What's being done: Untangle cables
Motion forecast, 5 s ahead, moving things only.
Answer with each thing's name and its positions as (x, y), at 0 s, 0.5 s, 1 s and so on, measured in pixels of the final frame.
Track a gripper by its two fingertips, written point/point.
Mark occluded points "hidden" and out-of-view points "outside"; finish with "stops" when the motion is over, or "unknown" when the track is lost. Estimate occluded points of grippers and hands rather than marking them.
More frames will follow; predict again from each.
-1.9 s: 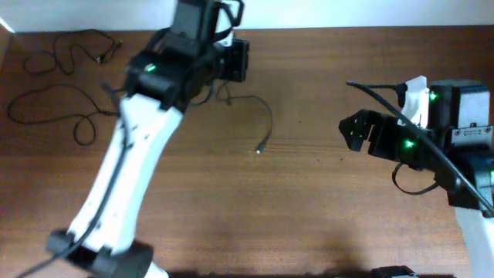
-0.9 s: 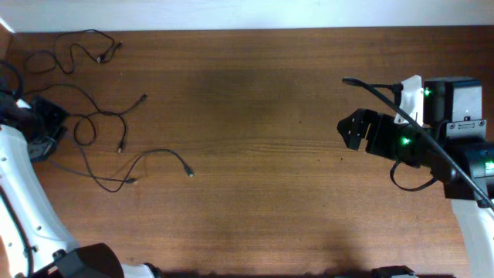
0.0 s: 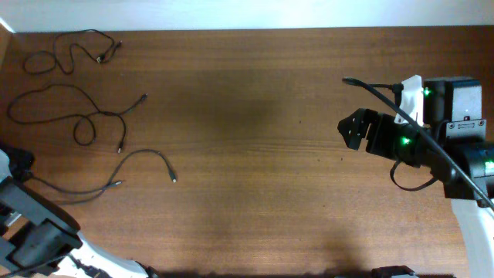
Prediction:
black cable: (94, 181) (94, 184) (90, 184) (85, 185) (79, 184) (77, 184) (77, 184) (76, 185) (74, 188) stops
robot's left gripper: (13, 188)/(21, 171) (3, 227)/(17, 201) outside/(6, 197) outside/(1, 227) outside outside/(12, 168) (107, 146)/(125, 129) (129, 149)/(144, 136) (121, 171)/(136, 160) (114, 182)/(129, 170) (114, 165)/(128, 152)
robot's right gripper: (341, 125)/(378, 136) (341, 128)/(379, 139) (341, 130)/(379, 142) (341, 129)/(379, 141) (341, 128)/(379, 139) (340, 127)/(378, 139) (333, 124)/(369, 136) (333, 124)/(369, 136) (333, 124)/(369, 136) (333, 125)/(369, 137) (333, 128)/(369, 140)

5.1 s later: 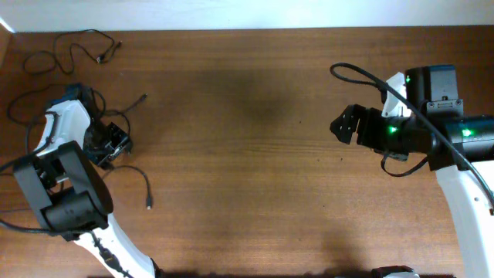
black cable: (73, 189) (68, 196) stops
robot's left gripper: (116, 168)/(129, 155) (113, 191)/(126, 180) (106, 170)/(120, 156) (25, 212)/(38, 175) (11, 238)/(24, 201) (20, 219)/(29, 195) (23, 211)/(32, 182) (24, 211)/(36, 176) outside (143, 86)/(185, 77) (136, 90)/(179, 81)
robot's right gripper: (333, 126)/(369, 139) (333, 125)/(369, 138) (333, 126)/(369, 138) (332, 128)/(369, 138) (332, 128)/(369, 137) (332, 128)/(369, 137) (332, 128)/(369, 137) (332, 130)/(370, 140) (332, 132)/(370, 141) (333, 146)/(371, 155) (368, 210)/(413, 212)

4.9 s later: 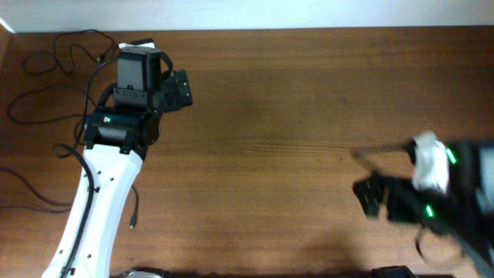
robot's left gripper: (136, 90)/(180, 81) (136, 90)/(179, 81) (136, 90)/(179, 81) (136, 90)/(179, 81) (136, 90)/(179, 82) (136, 90)/(179, 82) (136, 90)/(179, 82) (136, 90)/(179, 82) (136, 90)/(179, 82) (134, 125)/(177, 118) (116, 191)/(163, 182)
robot's right gripper: (355, 186)/(397, 192) (382, 240)/(430, 238) (356, 189)/(401, 177) (348, 167)/(392, 156) (354, 170)/(396, 164) (363, 167)/(405, 167) stops

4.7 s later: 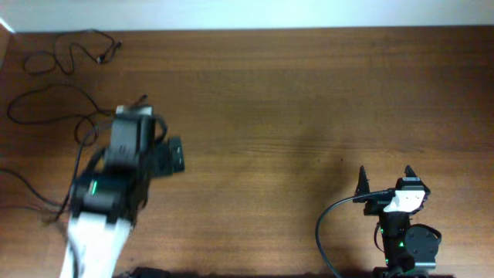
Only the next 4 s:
robot's left gripper: (129, 155)/(173, 147) (128, 177)/(171, 169) (140, 158)/(183, 160) (132, 166)/(174, 165) (134, 171)/(174, 168) stops

